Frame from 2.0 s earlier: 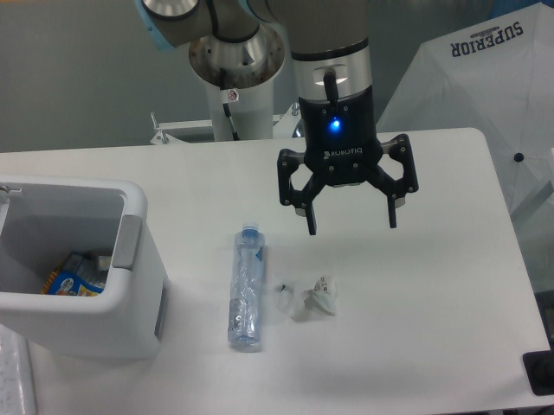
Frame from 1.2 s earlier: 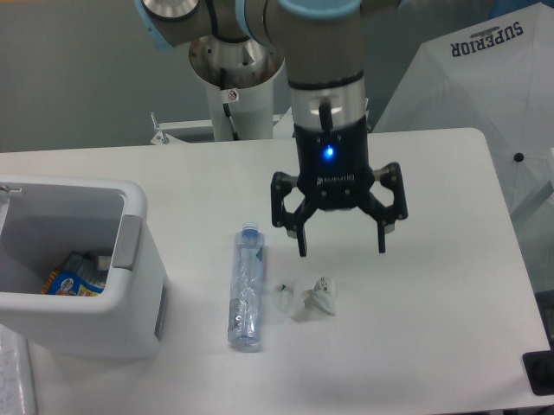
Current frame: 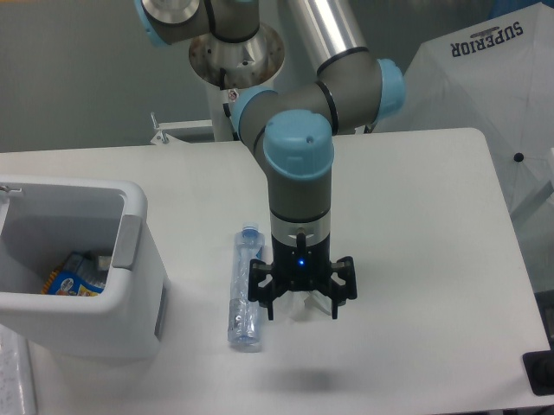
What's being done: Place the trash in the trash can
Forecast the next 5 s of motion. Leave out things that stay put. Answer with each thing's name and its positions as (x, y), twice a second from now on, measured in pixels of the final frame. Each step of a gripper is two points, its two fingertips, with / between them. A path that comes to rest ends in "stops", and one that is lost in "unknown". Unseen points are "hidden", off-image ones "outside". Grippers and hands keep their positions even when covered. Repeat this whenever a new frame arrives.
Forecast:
crumpled white wrapper: (307, 299) (307, 299) (307, 299) (307, 299) (307, 299) (317, 308) (322, 311) (329, 317) (331, 322) (244, 285) (118, 264)
gripper: (330, 315)/(272, 317) (333, 299)/(285, 285) (337, 292)/(293, 271) (331, 293)/(291, 273) (321, 292)/(296, 279) (313, 289)/(305, 285) (316, 290)/(312, 288) (319, 289)/(315, 287) (322, 284)/(316, 283) (235, 235)/(228, 234) (93, 215)/(85, 212)

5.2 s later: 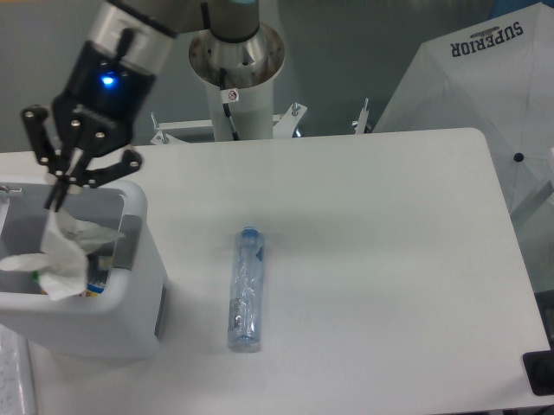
gripper: (53, 208)/(44, 204) (32, 210)/(15, 202) (85, 221)/(14, 187) (197, 245)/(126, 225) (266, 281)/(203, 273) (297, 305)/(242, 306) (298, 318)/(246, 321) (291, 322)/(241, 325) (274, 330)/(225, 332) (270, 331)/(223, 331) (269, 333)/(222, 333)

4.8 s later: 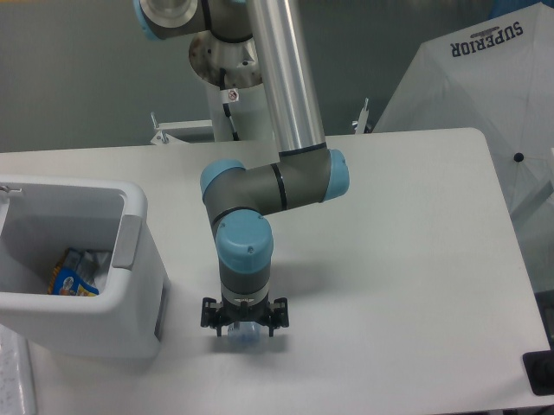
clear plastic bottle: (247, 289) (248, 288) (249, 288) (252, 288) (255, 289) (261, 292) (271, 297) (282, 315) (277, 317) (233, 278) (100, 236)
gripper: (269, 332)/(222, 332) (267, 335)/(224, 335) (263, 335)/(225, 334) (260, 335)/(228, 335) (265, 335)/(235, 335) (272, 334)/(244, 335) (289, 345)/(259, 347) (308, 360)/(272, 363) (309, 374)/(266, 376) (266, 322)/(216, 319) (118, 274)/(58, 258)

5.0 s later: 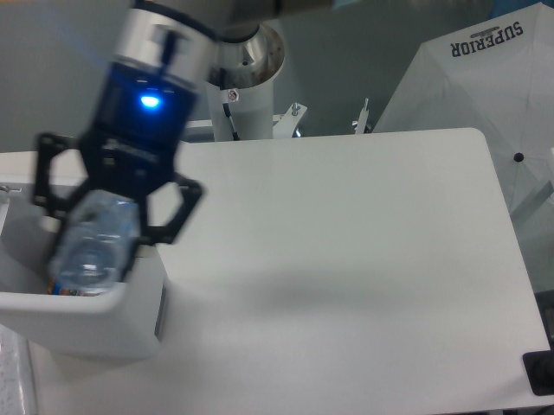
clear plastic bottle: (100, 236) (24, 229) (21, 241) (27, 251) (31, 259) (34, 264) (49, 268) (79, 261) (97, 254) stops
gripper: (118, 274)/(58, 258) outside outside (6, 304)/outside (22, 305)/outside (25, 305)/outside (32, 299)/outside (48, 274)/outside (90, 272)/(18, 244) (237, 262)/(152, 243) (335, 223)/(257, 215)

